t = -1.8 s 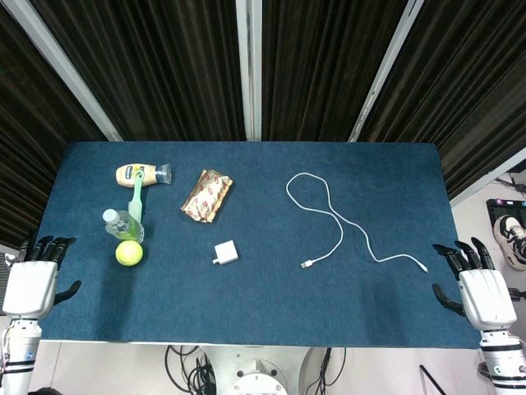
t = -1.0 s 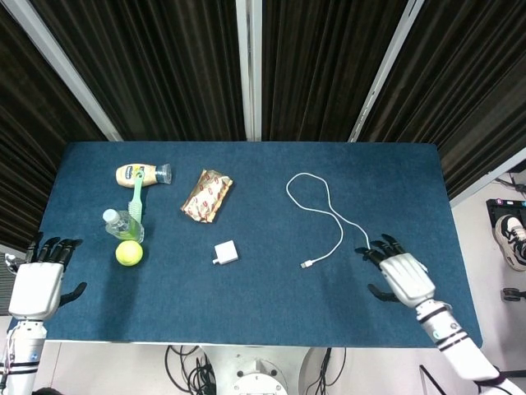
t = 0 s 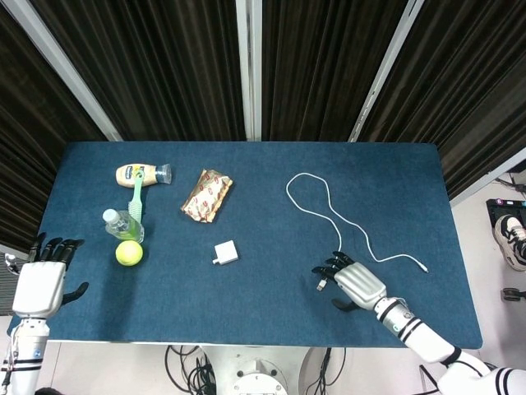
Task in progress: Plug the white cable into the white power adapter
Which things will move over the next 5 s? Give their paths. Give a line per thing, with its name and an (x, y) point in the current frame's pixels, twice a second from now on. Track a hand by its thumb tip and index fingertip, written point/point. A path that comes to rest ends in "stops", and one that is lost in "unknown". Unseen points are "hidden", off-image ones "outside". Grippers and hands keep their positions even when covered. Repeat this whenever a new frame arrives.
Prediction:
left robot hand: (87, 283)/(84, 241) (89, 284)/(85, 241) (88, 283)/(84, 241) (87, 284)/(83, 242) (87, 285)/(82, 242) (88, 284)/(83, 242) (88, 284)/(84, 241) (87, 285)/(83, 242) (90, 283)/(87, 240) (109, 276)/(113, 234) (158, 271)/(173, 232)
right robot hand: (333, 301)/(312, 271) (334, 304)/(313, 274) (332, 294)/(312, 269) (326, 284)/(311, 269) (319, 279)/(311, 273) (318, 280)/(310, 273) (318, 280)/(310, 272) (318, 280)/(310, 272) (321, 276)/(314, 268) (328, 269)/(323, 259) (341, 254)/(337, 244)

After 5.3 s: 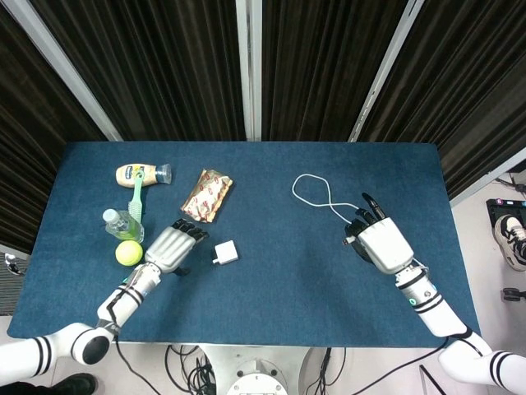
white cable: (351, 218) (353, 218) (354, 218) (354, 218) (355, 219) (354, 218) (346, 217) (338, 214) stops
white power adapter: (226, 252) (226, 253) (227, 257) (227, 257) (228, 257) (232, 255) (239, 245) (248, 233) (254, 231) stops
left robot hand: (189, 271)/(208, 235) (207, 272)/(224, 239) (213, 276)/(233, 244) (214, 272)/(233, 244) (219, 270)/(236, 245) (225, 267)/(238, 241) (234, 259)/(244, 230) (241, 250)/(252, 217) (247, 249)/(258, 215) (251, 249)/(262, 215) (251, 249)/(263, 215)
right robot hand: (350, 242)/(346, 232) (356, 240)/(352, 230) (359, 241)/(356, 231) (360, 241)/(357, 232) (361, 242)/(358, 233) (359, 241)/(355, 231) (327, 239)/(323, 228) (287, 233)/(284, 221) (277, 230)/(274, 218) stops

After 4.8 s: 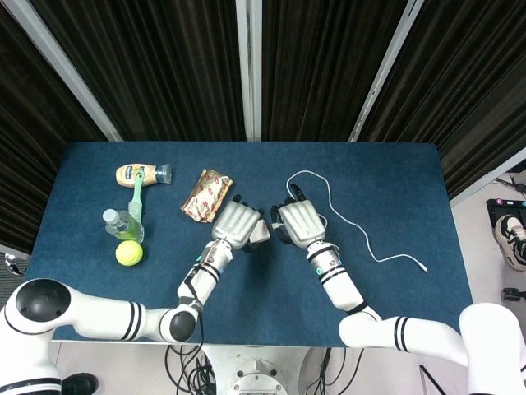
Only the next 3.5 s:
white cable: (336, 213) (336, 213) (335, 213) (334, 214) (334, 214) (331, 215) (324, 219) (323, 221)
white power adapter: (257, 231) (258, 231) (257, 232) (255, 233) (254, 233) (248, 234) (227, 247) (223, 250)
left robot hand: (251, 249)/(262, 215) (251, 249)/(263, 215) (251, 249)/(262, 215) (250, 250)/(262, 215) (250, 250)/(261, 216) (243, 251)/(253, 217) (221, 256)/(234, 215) (131, 237)/(133, 196)
right robot hand: (275, 229)/(273, 217) (274, 231)/(271, 219) (272, 232)/(269, 220) (269, 233)/(266, 221) (268, 234)/(265, 222) (280, 240)/(270, 213) (322, 236)/(311, 201) (392, 241)/(391, 204)

